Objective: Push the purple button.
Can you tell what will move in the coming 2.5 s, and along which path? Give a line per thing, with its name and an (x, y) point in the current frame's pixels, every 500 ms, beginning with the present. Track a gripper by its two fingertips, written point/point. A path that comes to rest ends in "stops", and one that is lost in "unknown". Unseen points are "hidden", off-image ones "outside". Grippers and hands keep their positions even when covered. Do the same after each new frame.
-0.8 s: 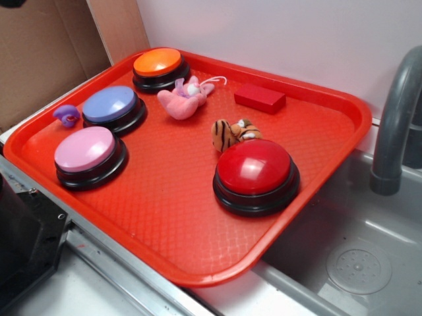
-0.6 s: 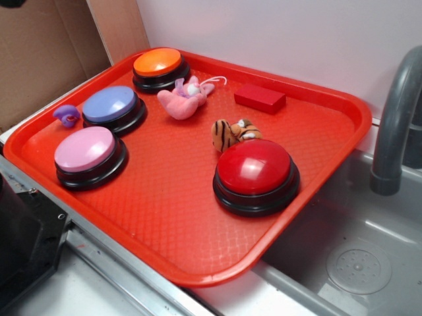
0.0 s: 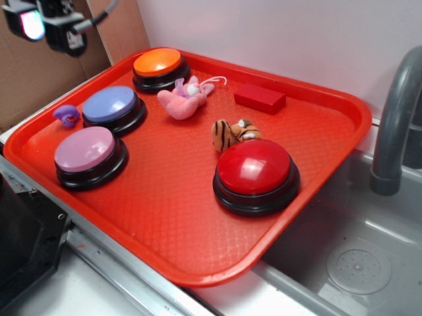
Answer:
robot's right gripper: (41, 42)/(76, 53) (83, 89)/(109, 106) (83, 88)/(109, 105) (106, 86)/(131, 103) (95, 81)/(122, 99) (62, 54)/(91, 68)

